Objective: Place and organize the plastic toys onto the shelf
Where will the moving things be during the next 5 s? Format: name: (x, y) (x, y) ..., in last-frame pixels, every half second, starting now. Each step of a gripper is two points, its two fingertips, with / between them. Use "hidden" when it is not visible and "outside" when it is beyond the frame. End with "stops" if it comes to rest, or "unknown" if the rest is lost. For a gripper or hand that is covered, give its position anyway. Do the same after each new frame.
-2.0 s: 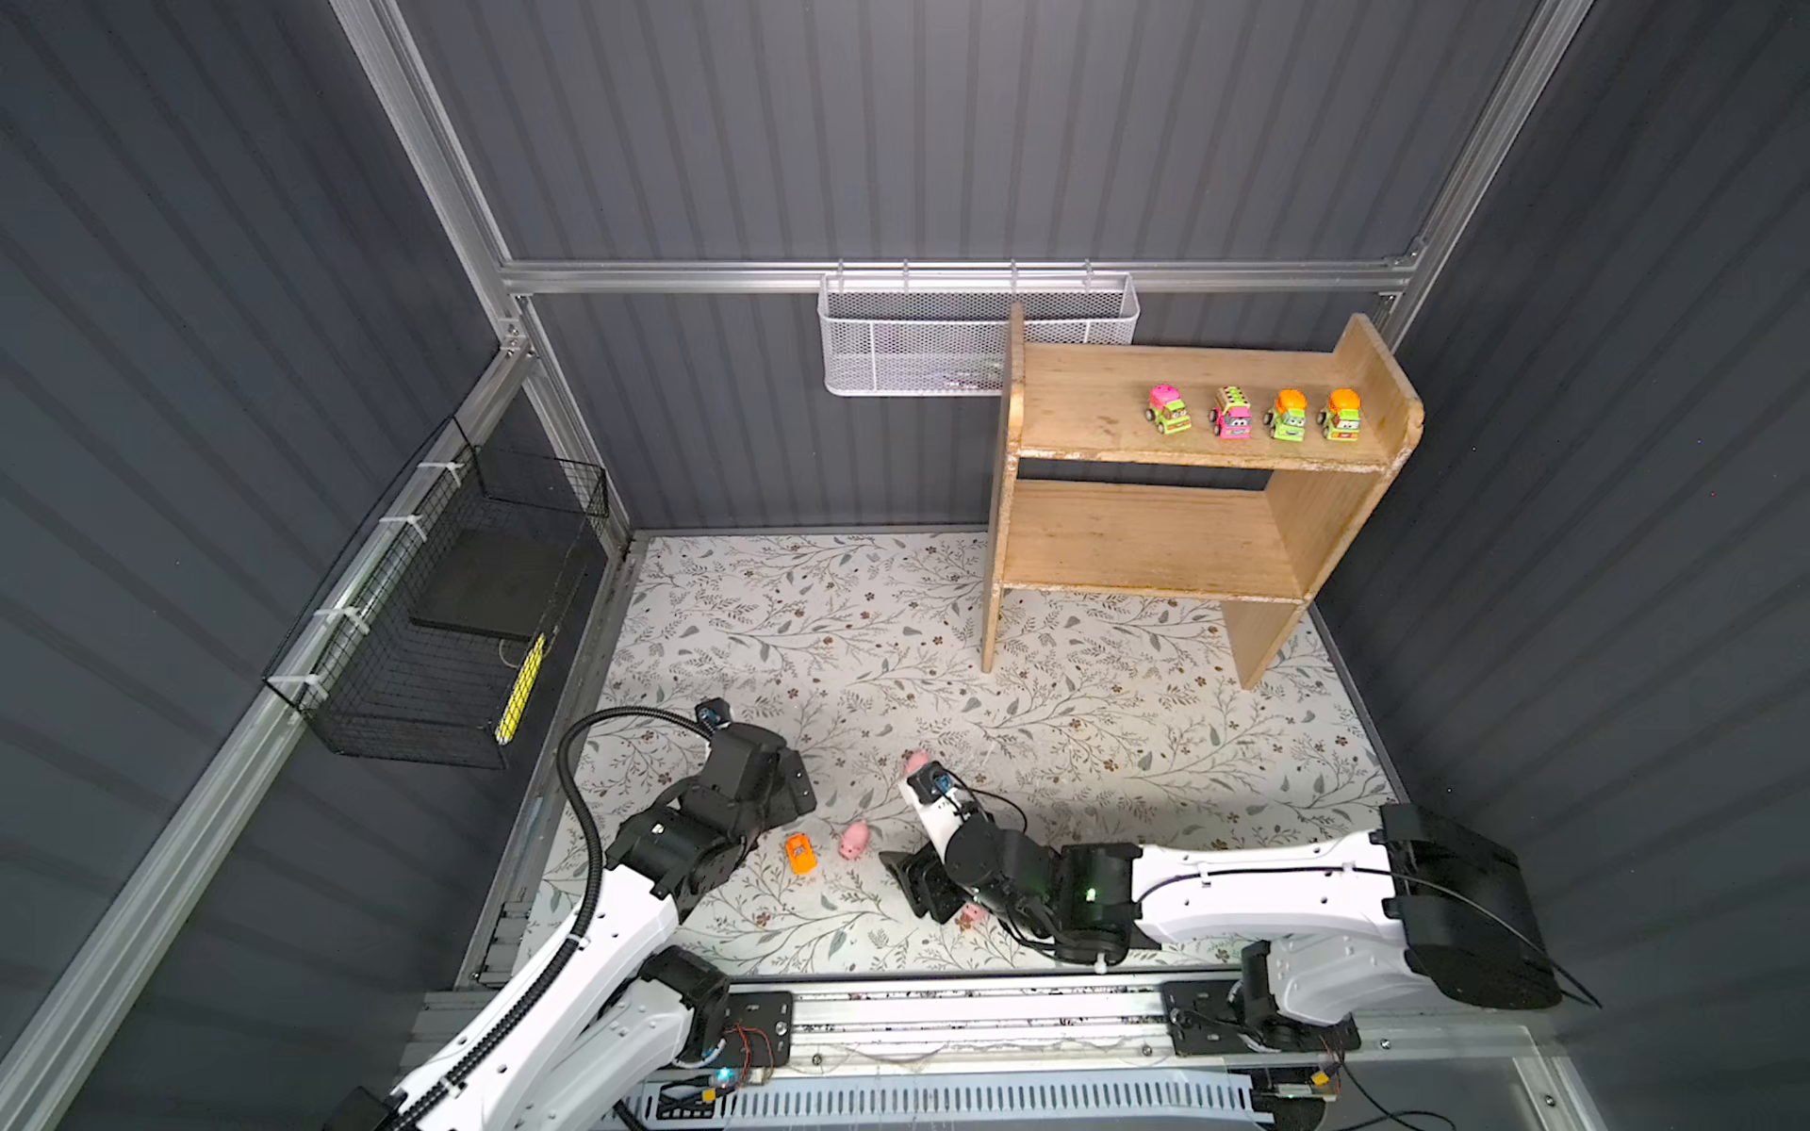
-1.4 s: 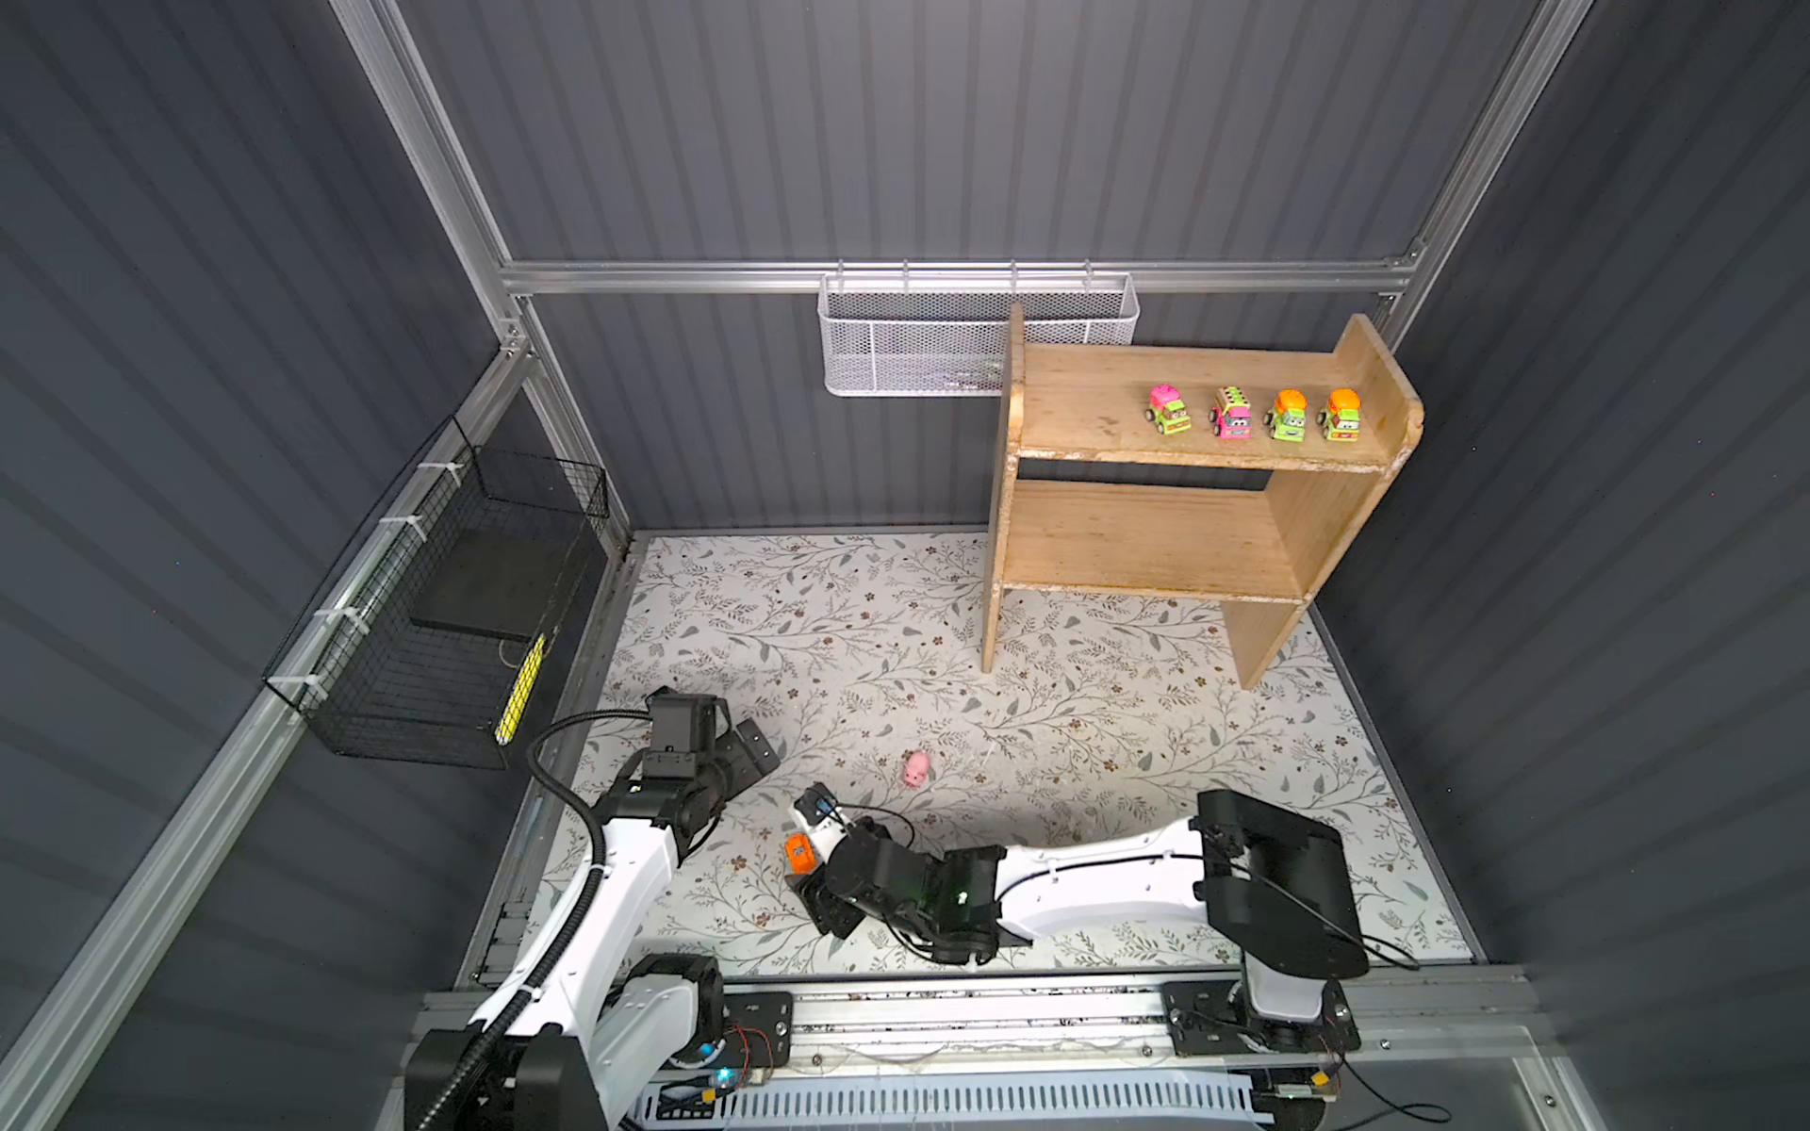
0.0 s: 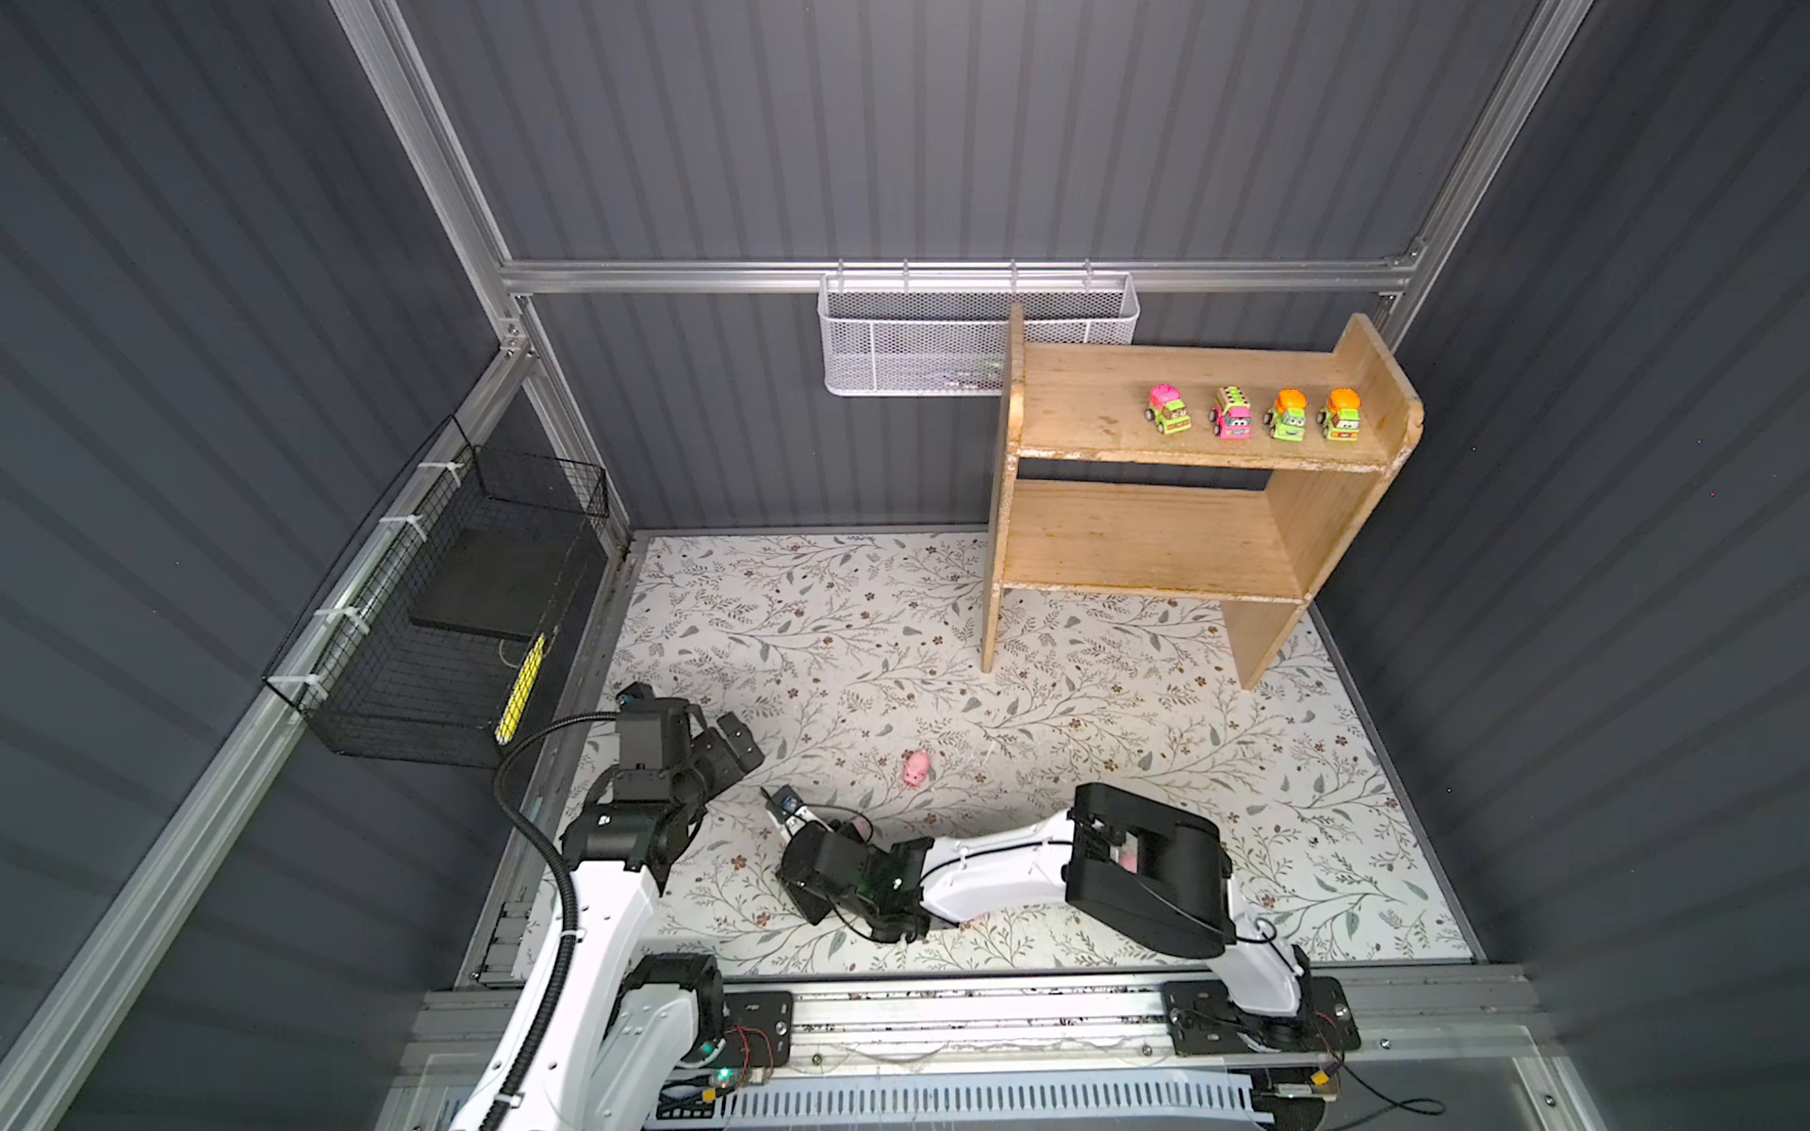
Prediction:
orange toy car: hidden (799, 841) (829, 793) (930, 710) (1028, 615) (1103, 511) (1118, 409) (1102, 375) (1094, 384) hidden hidden
robot's left gripper: (681, 774)/(745, 731) (680, 772)/(745, 729) (684, 754)/(750, 716) (713, 704)/(779, 679) (814, 638)/(882, 644) (931, 594)/(1007, 630) (985, 541)/(1064, 590) (995, 509)/(1074, 563) (991, 510)/(1070, 565) (985, 517)/(1063, 574) (977, 518)/(1057, 575)
robot's right gripper: (777, 872)/(808, 843) (789, 859)/(809, 841) (799, 810)/(820, 793) (924, 720)/(947, 709) (1014, 627)/(1041, 618) (1100, 518)/(1133, 512) (1098, 415)/(1130, 411) (1086, 383)/(1116, 381) (1078, 390)/(1107, 390) stops

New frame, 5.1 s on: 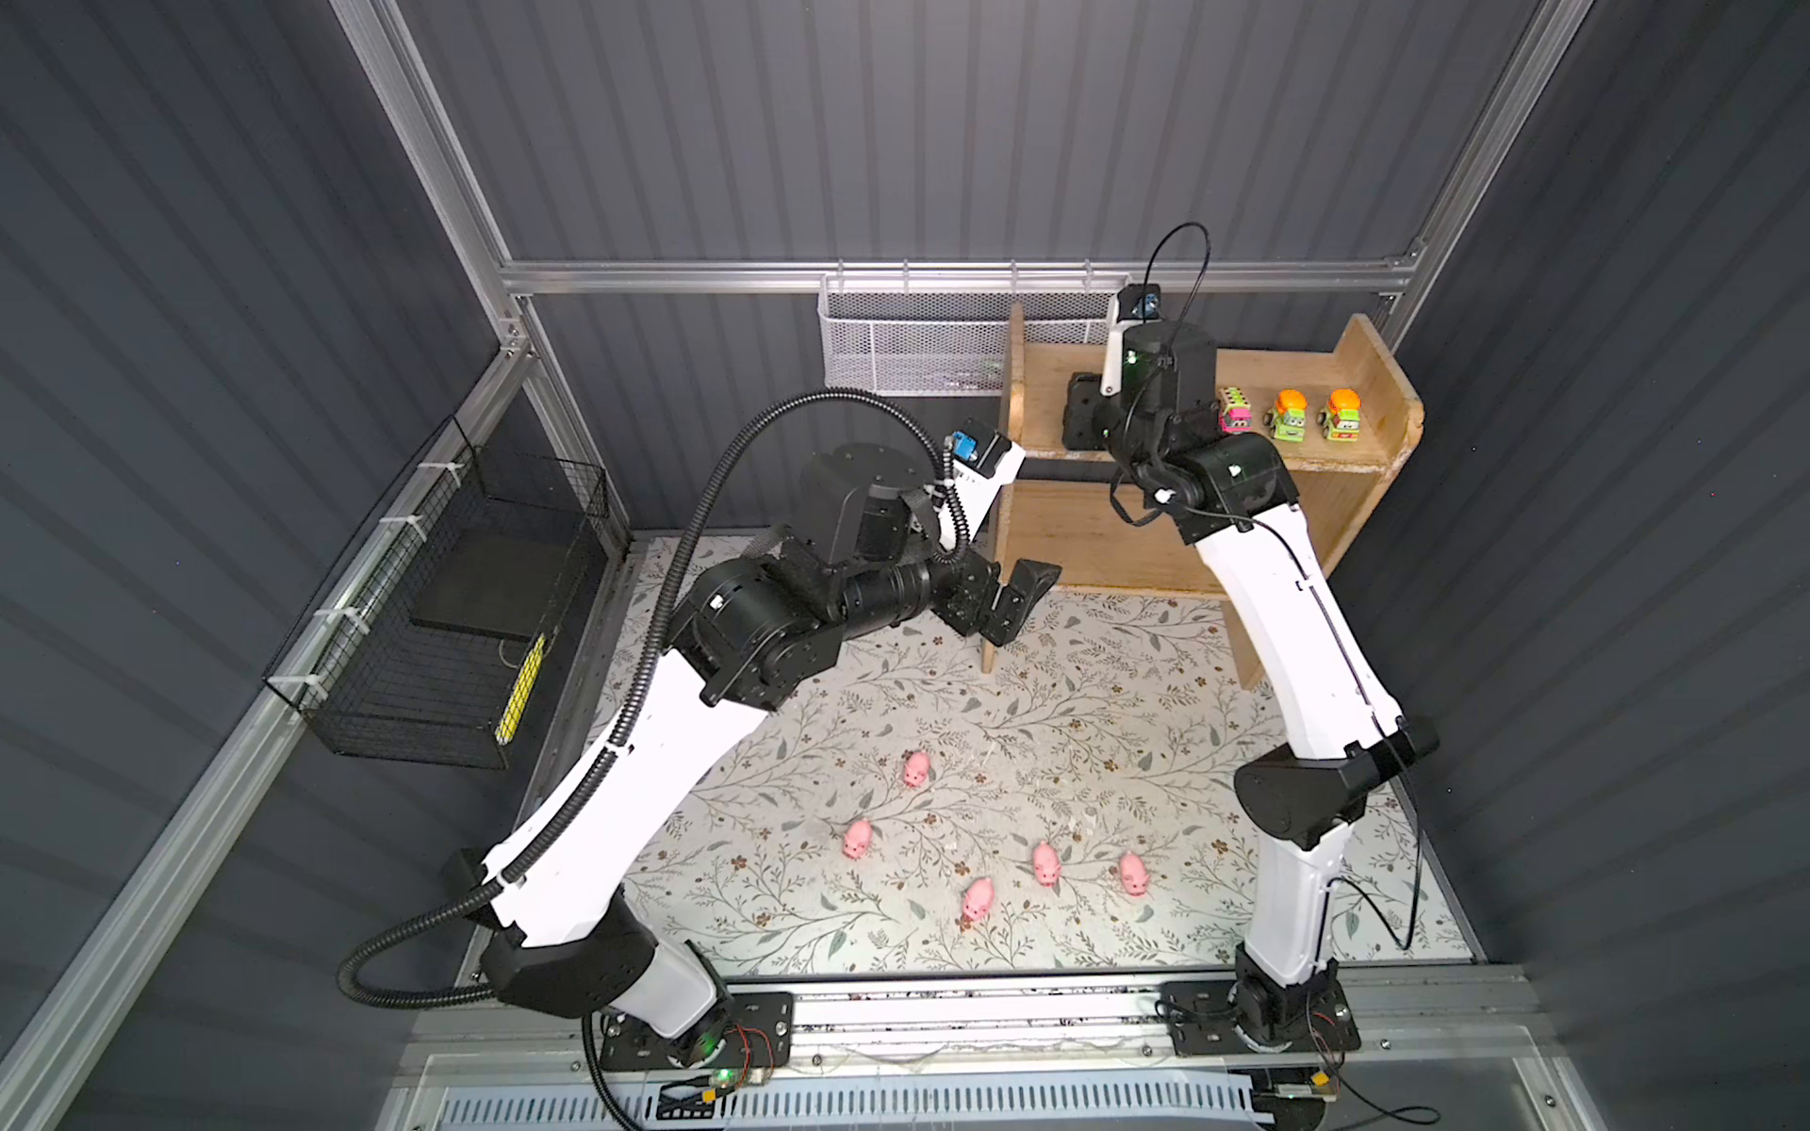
robot's left gripper: (976, 517)/(1056, 574) (965, 515)/(1046, 572) (944, 549)/(1024, 602) (921, 676)/(993, 716) (935, 771)/(1002, 810) (918, 803)/(985, 840) stops
robot's right gripper: (1068, 387)/(1109, 387) (1074, 375)/(1123, 376) (1163, 383)/(1228, 387) (1156, 640)/(1226, 644) (1101, 775)/(1166, 777) (1107, 806)/(1168, 816) (1102, 850)/(1158, 858) (1097, 860)/(1148, 865) stops

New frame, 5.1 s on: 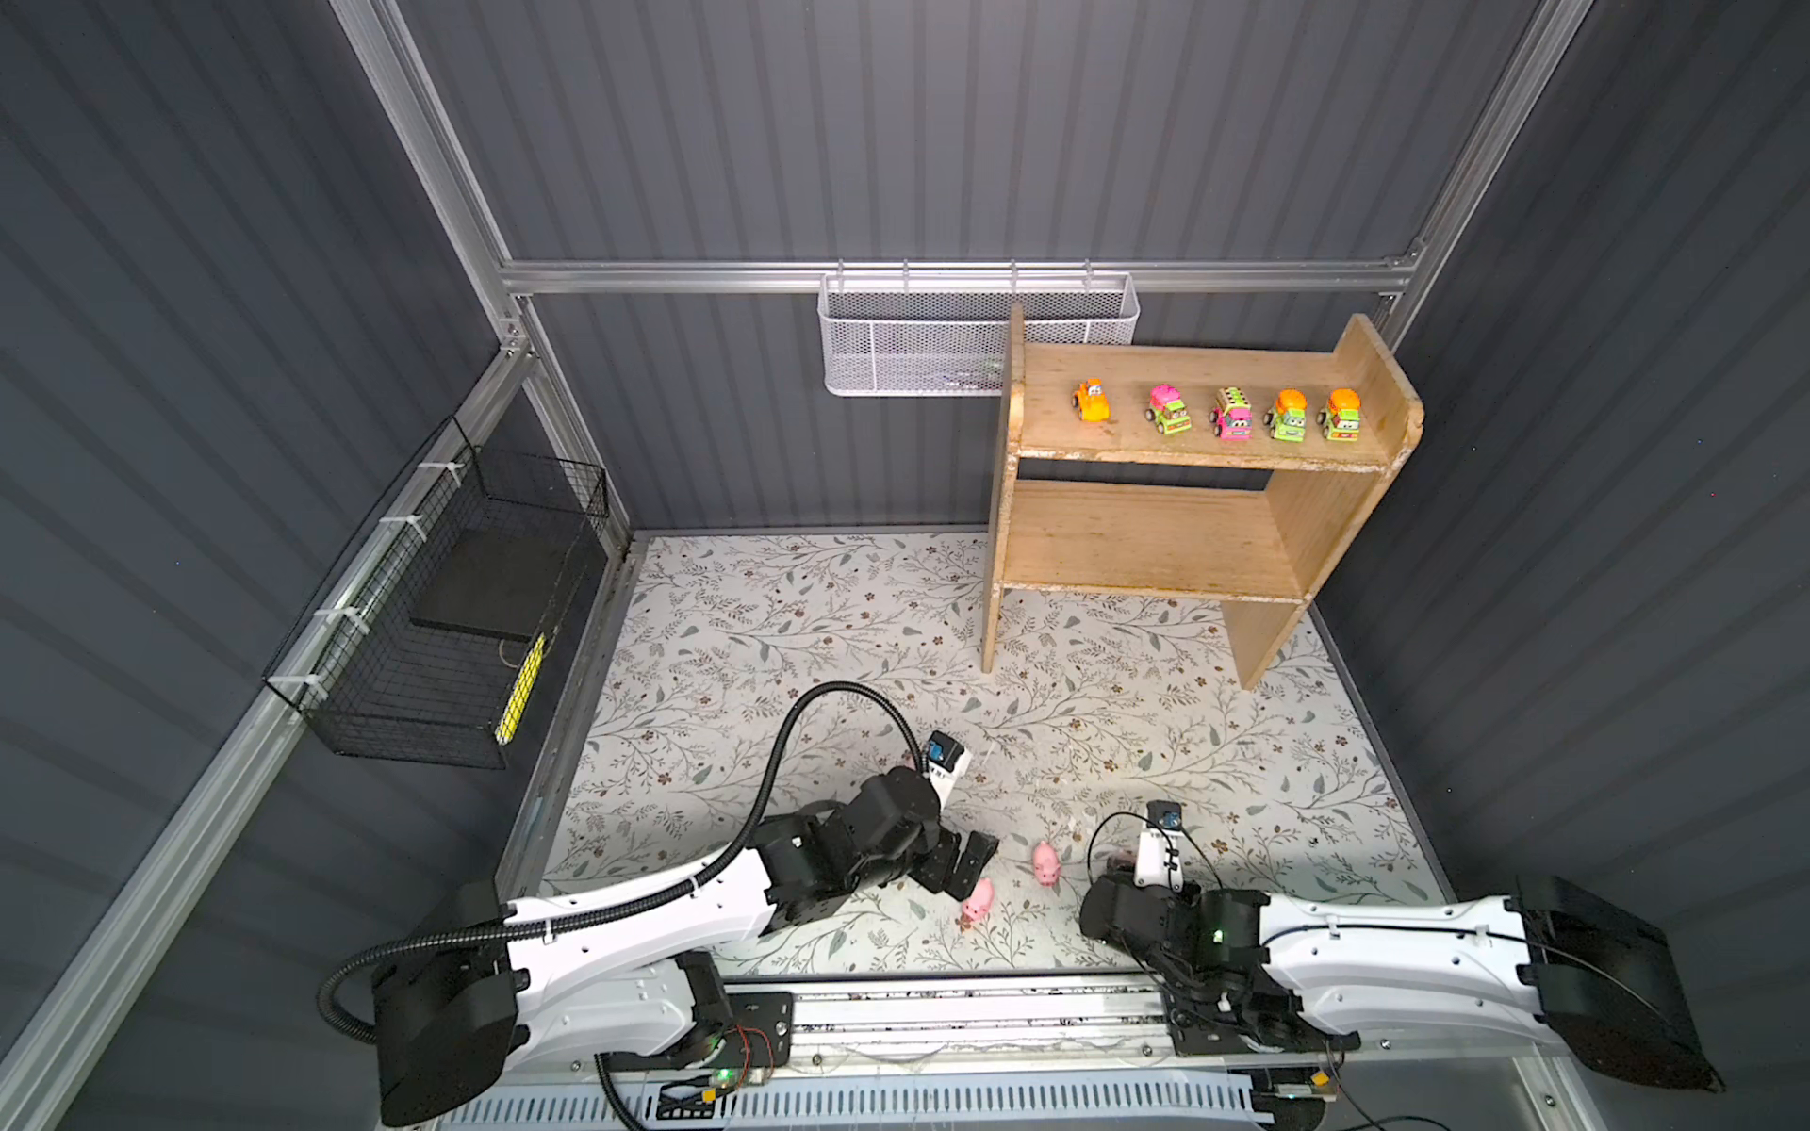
robot's left gripper: (931, 804)/(995, 845) (927, 799)/(991, 843) (935, 782)/(998, 831) (972, 735)/(1036, 793) (1036, 683)/(1098, 750) (1071, 682)/(1126, 755) (1071, 681)/(1124, 754) (1055, 665)/(1109, 734) stops
robot's right gripper: (1111, 861)/(1137, 866) (1107, 845)/(1131, 848) (1128, 784)/(1151, 789) (1162, 693)/(1187, 697) (1208, 607)/(1231, 612) (1229, 580)/(1252, 585) (1236, 556)/(1257, 560) (1239, 549)/(1262, 553) (1240, 550)/(1269, 555) stops

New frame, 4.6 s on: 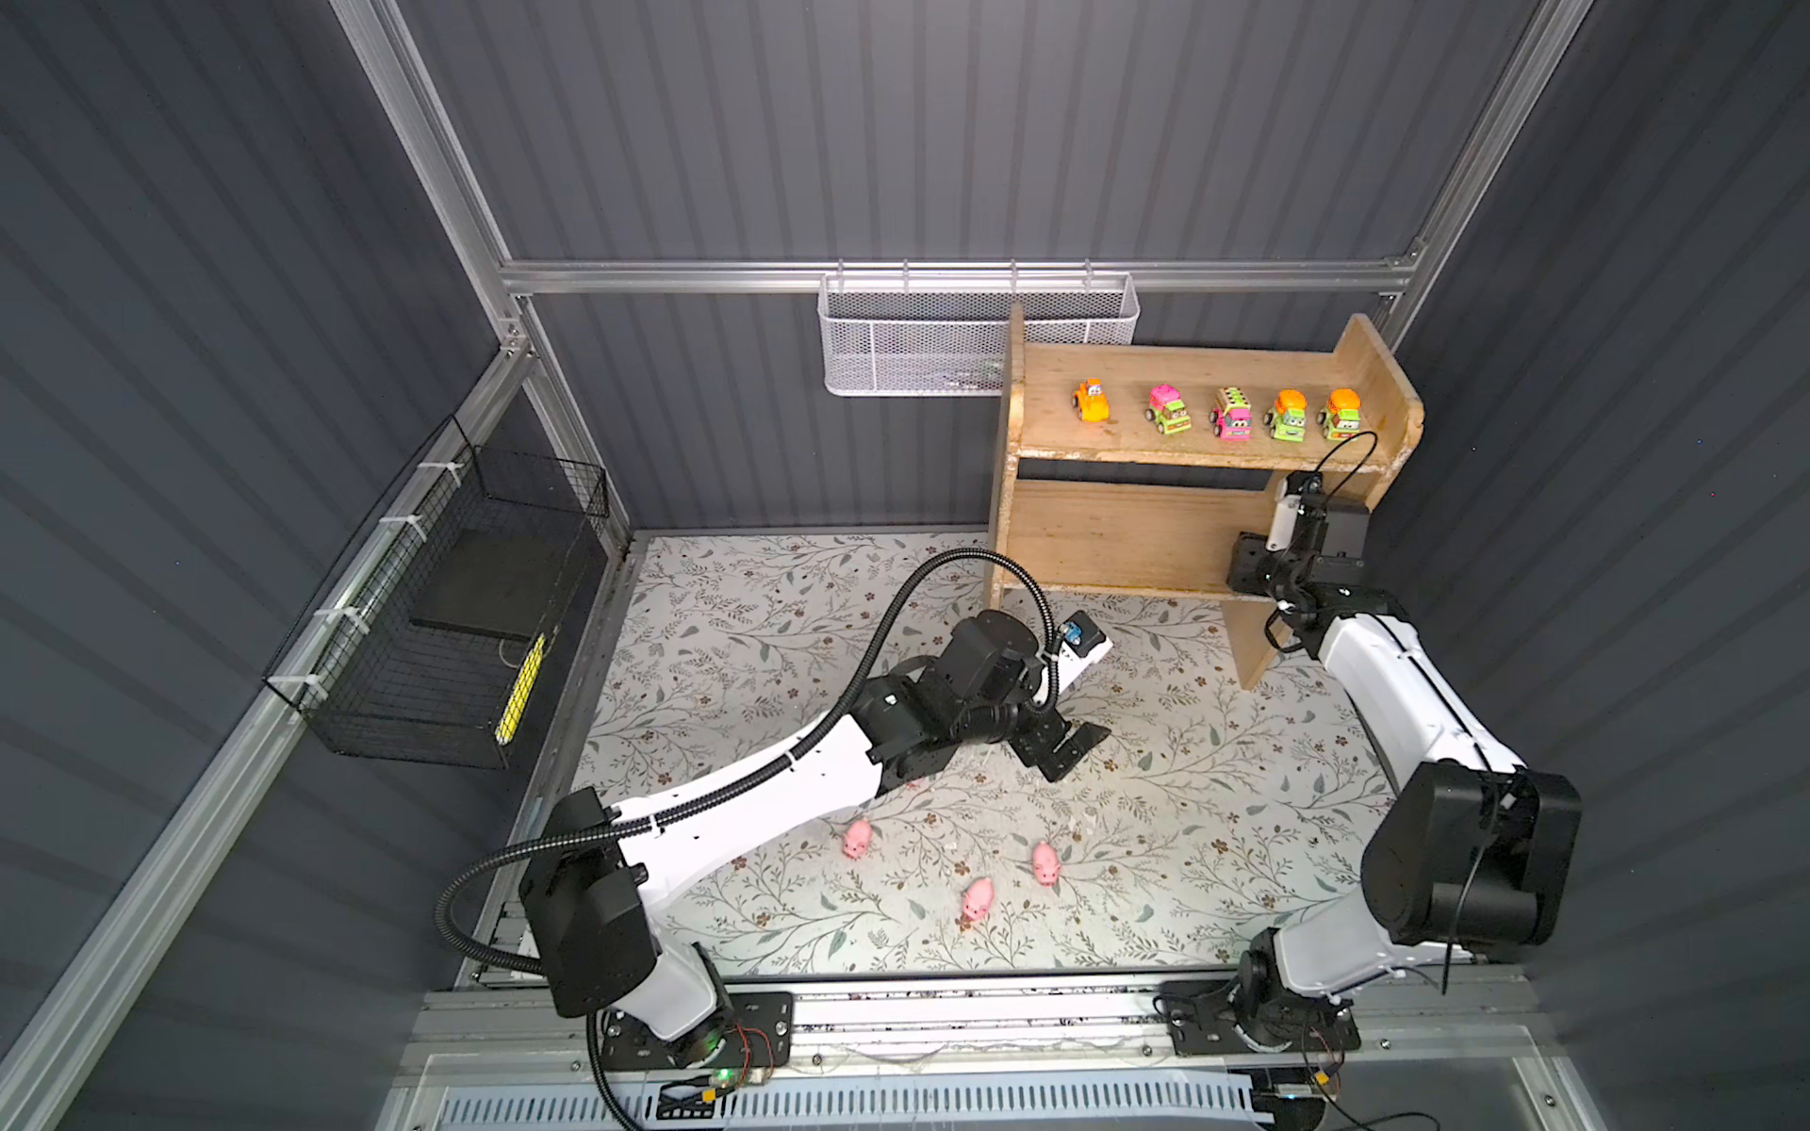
robot's left gripper: (1051, 664)/(1104, 731) (1048, 659)/(1102, 727) (1037, 666)/(1092, 733) (990, 695)/(1049, 759) (927, 770)/(988, 822) (901, 801)/(962, 844) (886, 809)/(948, 848) (891, 817)/(955, 854) (899, 808)/(964, 844) stops
robot's right gripper: (1234, 549)/(1275, 556) (1242, 547)/(1284, 556) (1249, 560)/(1296, 572) (1200, 598)/(1253, 606) (1086, 740)/(1153, 733) (1024, 833)/(1092, 816) (1012, 860)/(1067, 849) (1015, 860)/(1061, 853) (1017, 853)/(1051, 849) stops

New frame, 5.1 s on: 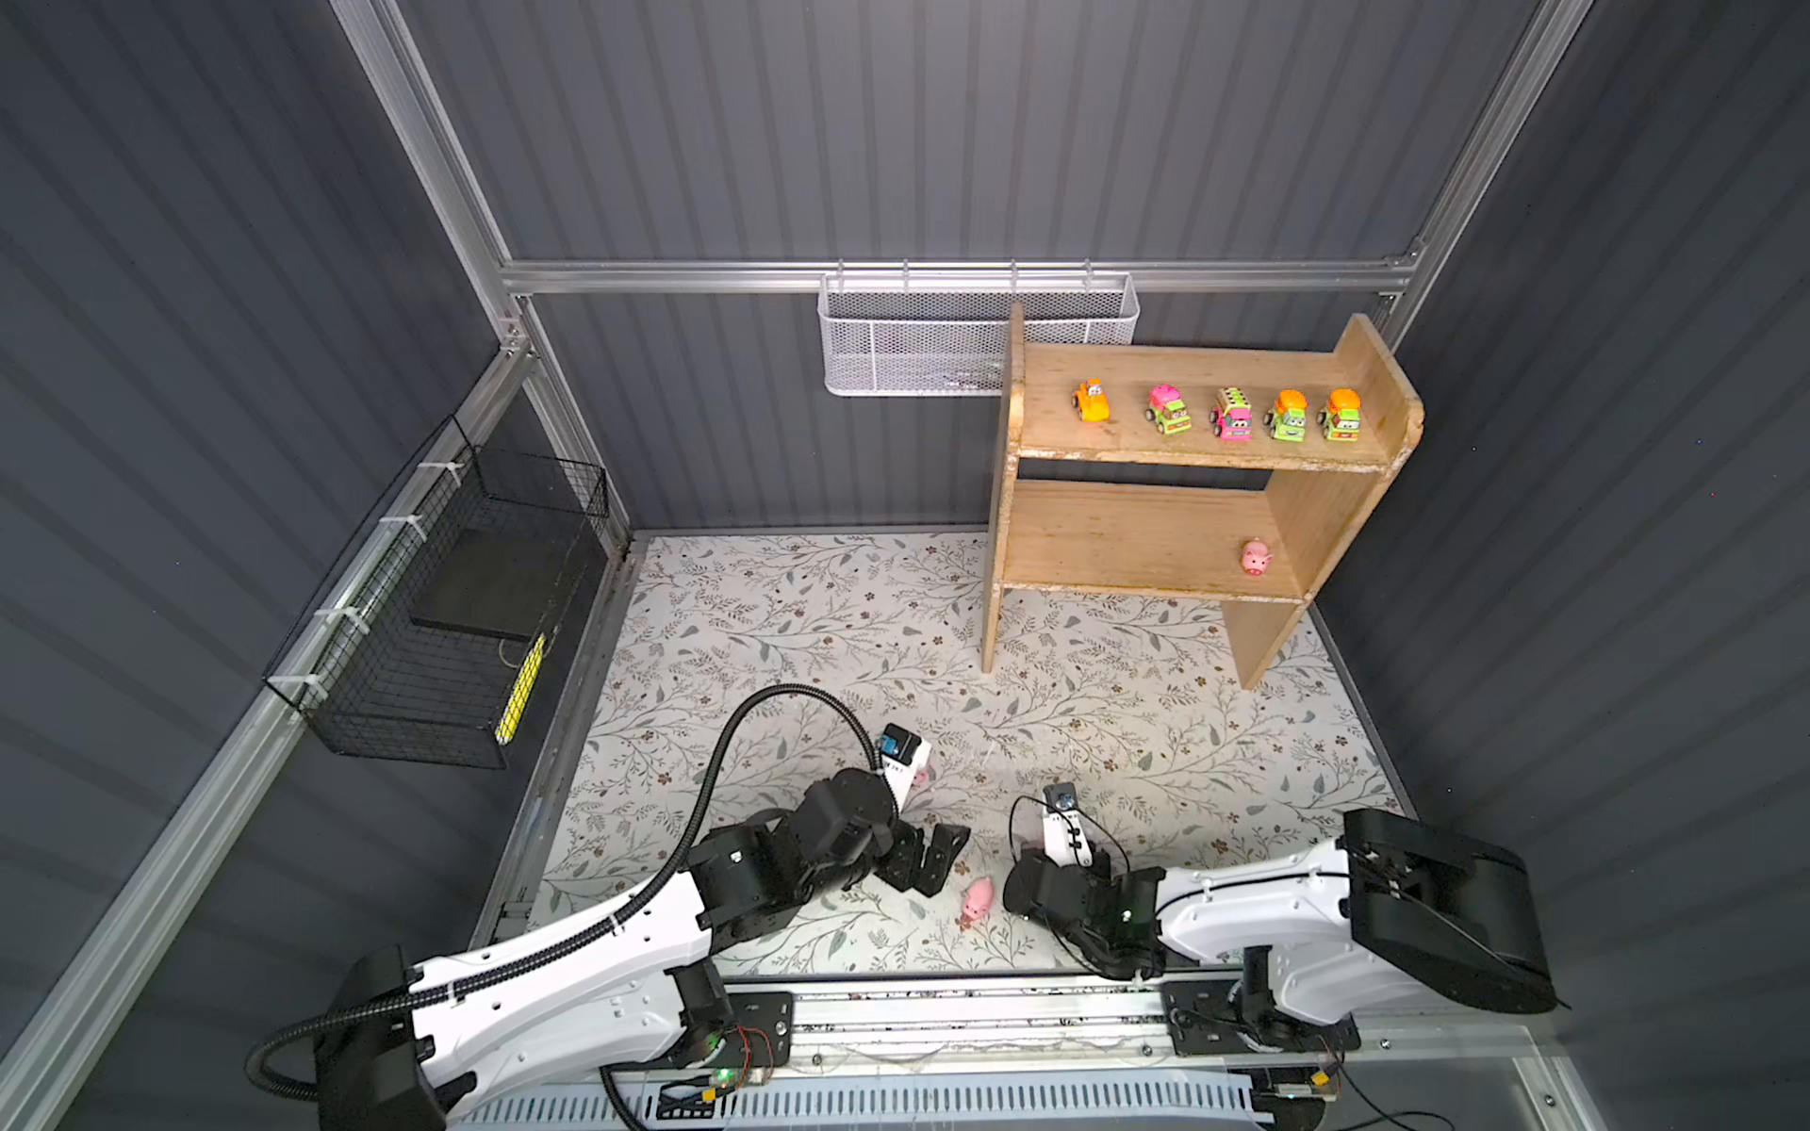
robot's left gripper: (901, 797)/(967, 835) (900, 794)/(965, 833) (896, 795)/(962, 834) (905, 788)/(971, 830) (947, 737)/(1012, 788) (994, 670)/(1055, 728) (1060, 646)/(1116, 707) (1084, 634)/(1138, 696) stops
robot's right gripper: (1023, 849)/(1057, 844) (1016, 843)/(1042, 840) (1025, 843)/(1047, 841) (1050, 801)/(1071, 799) (1098, 707)/(1120, 706) (1147, 621)/(1171, 621) (1204, 570)/(1227, 574) (1211, 553)/(1233, 557) (1206, 549)/(1229, 552) stops

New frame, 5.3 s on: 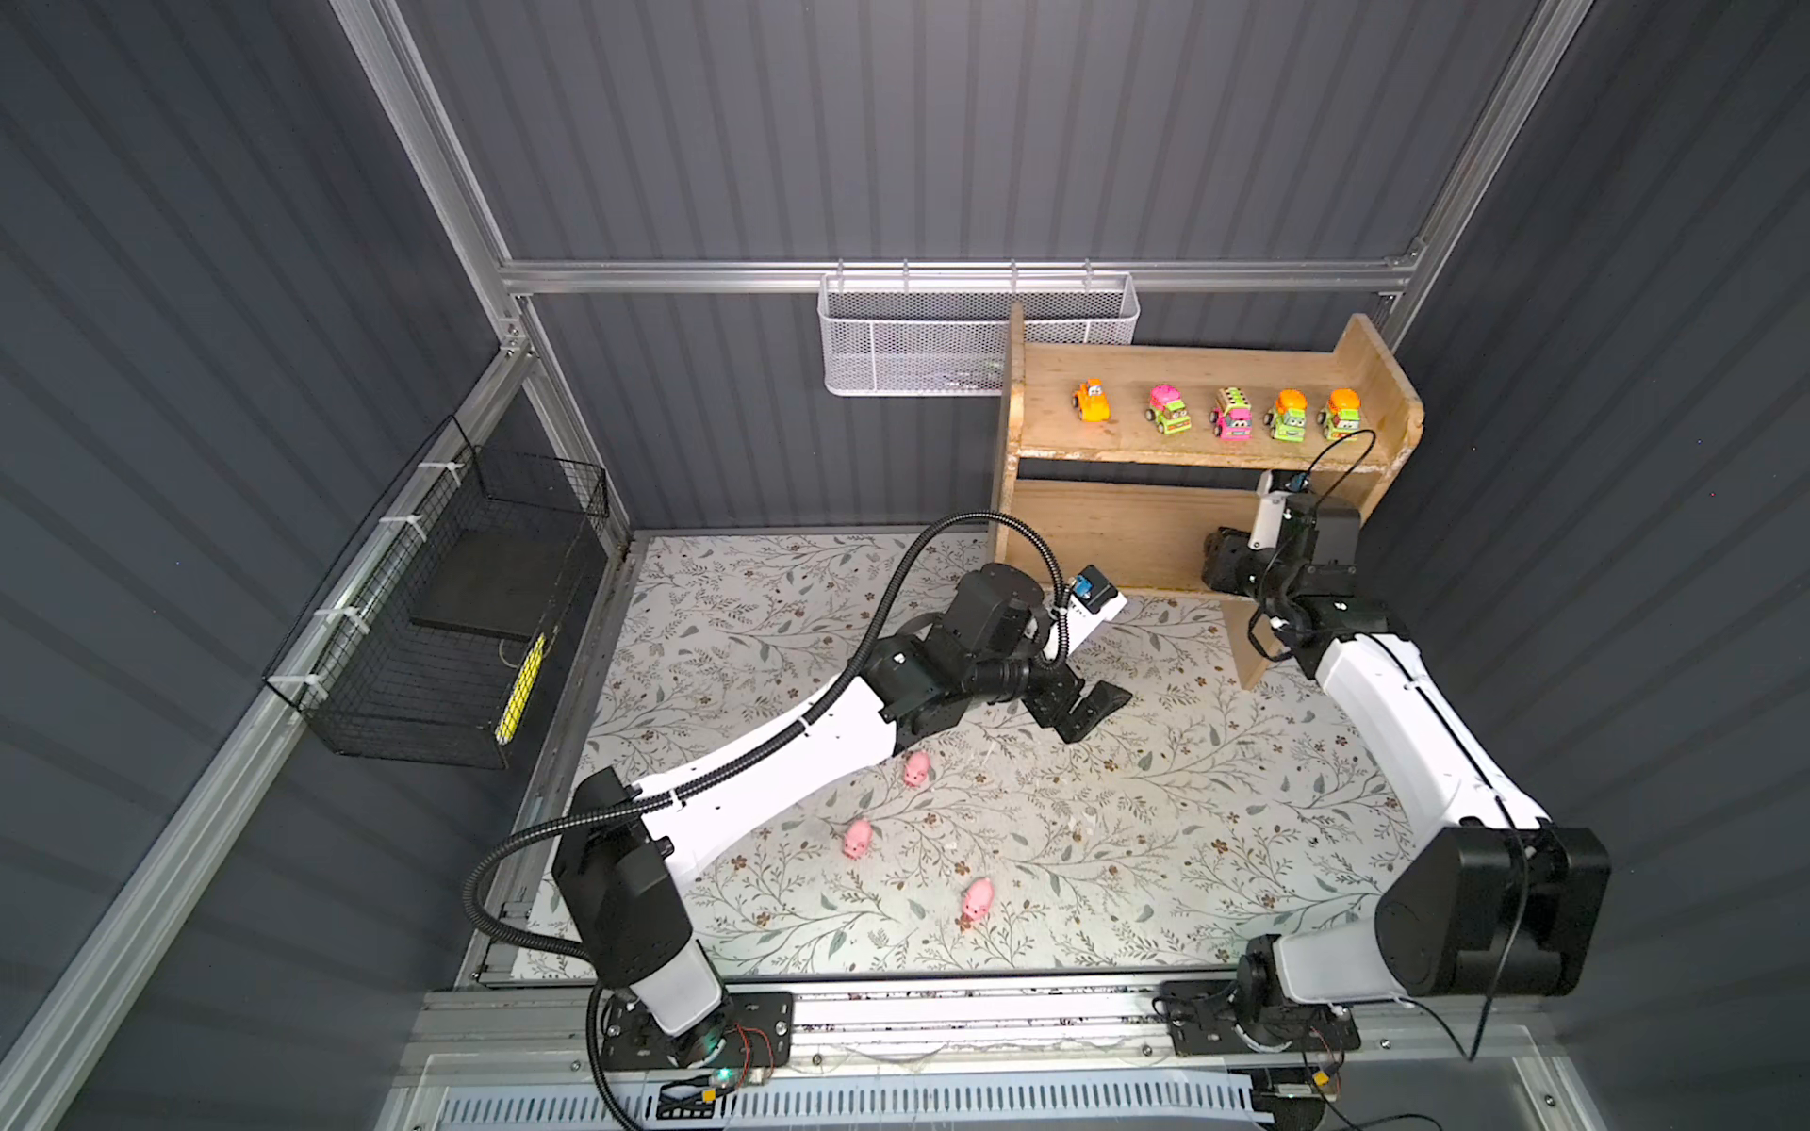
robot's left gripper: (1075, 634)/(1128, 699) (1024, 688)/(1078, 749) (914, 760)/(975, 809) (849, 795)/(915, 828) (839, 802)/(905, 832) (843, 805)/(909, 834) (843, 805)/(910, 834) (844, 806)/(911, 836) (841, 803)/(909, 833) (843, 805)/(911, 834) (857, 804)/(924, 835)
robot's right gripper: (1206, 542)/(1247, 550) (1206, 599)/(1248, 608) (1098, 720)/(1142, 720) (992, 838)/(1048, 825) (933, 894)/(994, 882) (953, 904)/(1004, 899) (977, 896)/(1020, 896) (974, 894)/(1027, 893) (976, 881)/(1014, 880) (985, 880)/(1012, 880) (1008, 850)/(1034, 849)

